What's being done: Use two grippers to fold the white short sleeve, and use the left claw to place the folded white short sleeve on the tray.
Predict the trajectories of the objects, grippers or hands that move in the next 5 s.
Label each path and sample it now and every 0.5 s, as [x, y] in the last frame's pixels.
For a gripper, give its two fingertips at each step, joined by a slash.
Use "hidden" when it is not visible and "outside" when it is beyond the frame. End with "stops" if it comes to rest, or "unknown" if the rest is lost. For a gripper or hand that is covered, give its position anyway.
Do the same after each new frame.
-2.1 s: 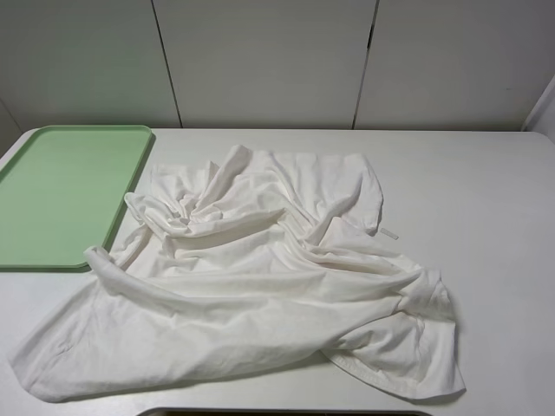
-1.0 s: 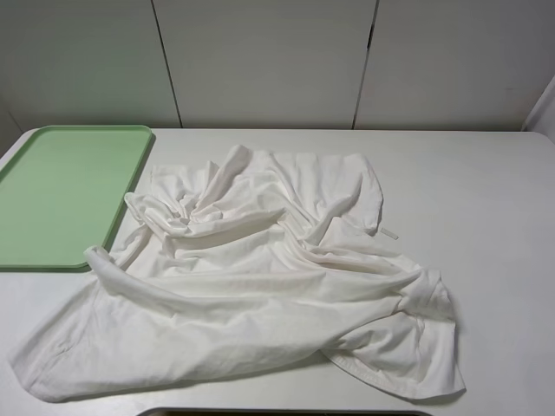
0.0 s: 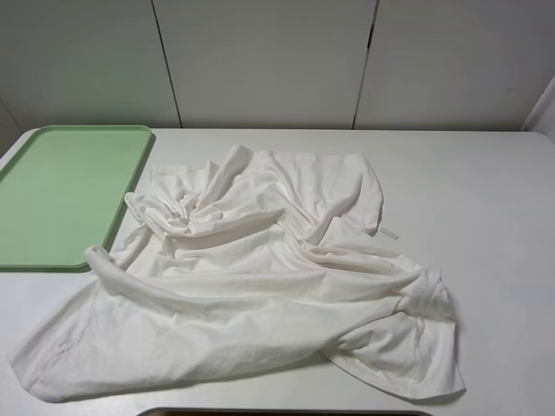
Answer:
left gripper: outside outside outside [51, 212]/[49, 217] [61, 220]/[58, 225] [69, 226]/[66, 231] [69, 226]/[66, 231] [70, 225]/[66, 230] [82, 222]/[80, 226] [137, 256]/[140, 252] [122, 272]/[133, 252]
right gripper: outside outside outside [453, 245]/[493, 179] [431, 281]/[450, 236] [413, 312]/[414, 286] [410, 323]/[406, 298] [413, 322]/[409, 300] [424, 309]/[418, 303] stops

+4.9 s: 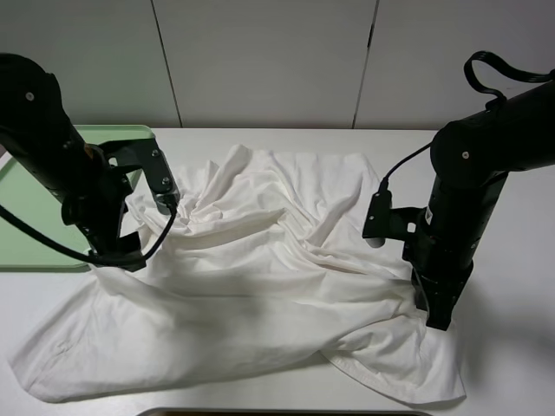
white short-sleeve shirt: [251, 280] [251, 280] [251, 280] [250, 281] [249, 263] [290, 176] [299, 125] [307, 206] [280, 190] [269, 156] [265, 120]
left gripper: [134, 270]/[139, 247] [63, 278]/[102, 280] [71, 297]/[104, 302] [91, 286]/[107, 284] [97, 254]/[109, 249] [61, 143]/[69, 139] outside [66, 113]/[74, 107] [95, 94]/[102, 89] outside outside
right gripper: [423, 309]/[417, 303] [421, 308]/[416, 302] [421, 307]/[415, 302] [418, 304]/[413, 300] [429, 253]/[425, 248] [501, 139]/[506, 133] outside [505, 10]/[506, 4] [449, 49]/[448, 42] outside outside

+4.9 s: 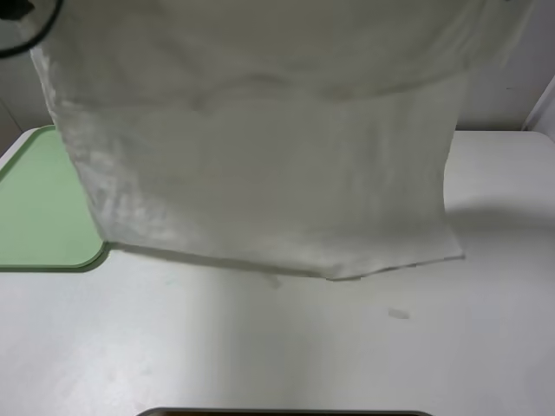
white short-sleeve shirt: [263, 129] [272, 89] [304, 154] [287, 185] [285, 199] [284, 211] [285, 242] [285, 247] [284, 250] [282, 254] [282, 255]
left gripper: outside outside outside [103, 91]/[111, 87] [108, 107]/[115, 103] [115, 125]/[121, 121] [118, 176]/[124, 172] [114, 204]/[122, 195] [110, 235]/[131, 200] [107, 265]/[139, 205] [74, 234]/[111, 150]
right gripper: outside outside outside [460, 42]/[460, 36] [448, 67]/[447, 61] [444, 109]/[442, 103] [434, 186]/[431, 181] [438, 206]/[434, 194] [443, 241]/[434, 200] [448, 277]/[434, 206] [456, 281]/[440, 196]

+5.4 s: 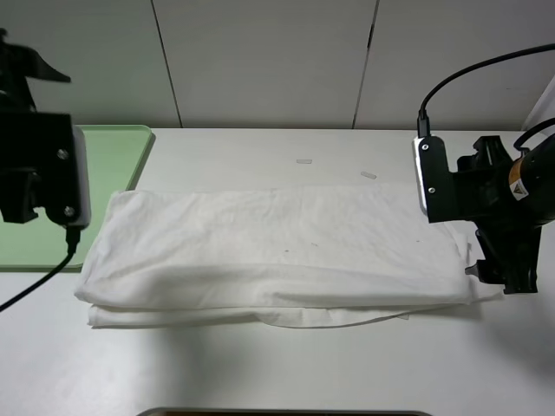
left gripper: [35, 182]/[71, 81] [31, 121]/[10, 16] outside outside outside outside outside outside outside outside outside
right gripper: [465, 271]/[447, 180] [456, 224]/[476, 127] [456, 155]/[517, 55] [460, 123]/[539, 24] [459, 124]/[538, 27] [457, 124]/[536, 30] [444, 124]/[528, 54] [447, 184]/[449, 170] [451, 206]/[448, 194] [444, 187]/[443, 173] [451, 158]/[492, 152]

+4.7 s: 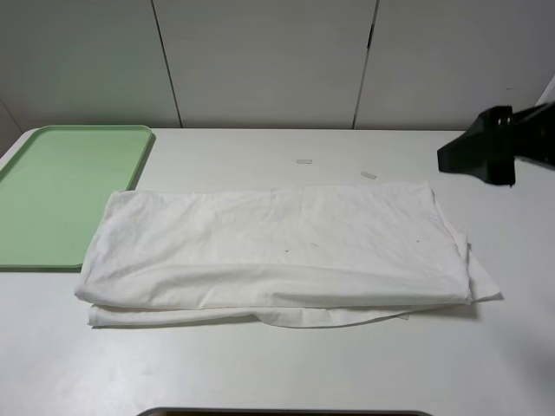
white short-sleeve shirt: [282, 255] [282, 255] [282, 255] [282, 255] [282, 255] [282, 256] [283, 255] [287, 253] [288, 252] [270, 253] [254, 257]
right gripper: [439, 166]/[438, 153] [459, 154]/[530, 153] [446, 198]/[506, 196] [438, 225]/[484, 222] [438, 234]/[466, 228] [438, 242]/[447, 233] [437, 239]/[435, 228] [436, 218]/[431, 207] [427, 202]/[420, 192] [378, 215]/[370, 205] [333, 241]/[325, 231]

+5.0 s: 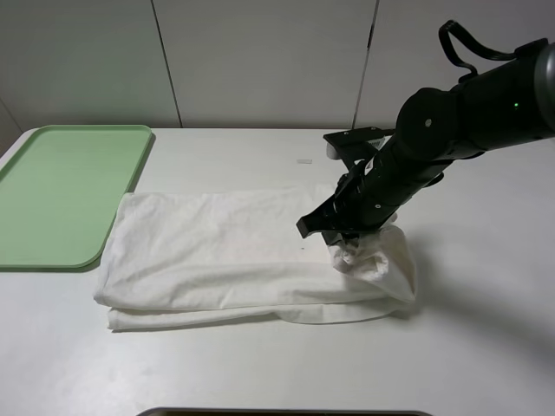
right gripper: [330, 243]/[322, 233] [294, 244]/[303, 241] [274, 254]/[291, 257] [340, 228]/[361, 224] [358, 201]/[411, 201] [322, 198]/[375, 212] [270, 189]/[325, 191] [252, 180]/[307, 174] [299, 174]/[351, 175] [294, 179]/[337, 179] [310, 183]/[325, 180]

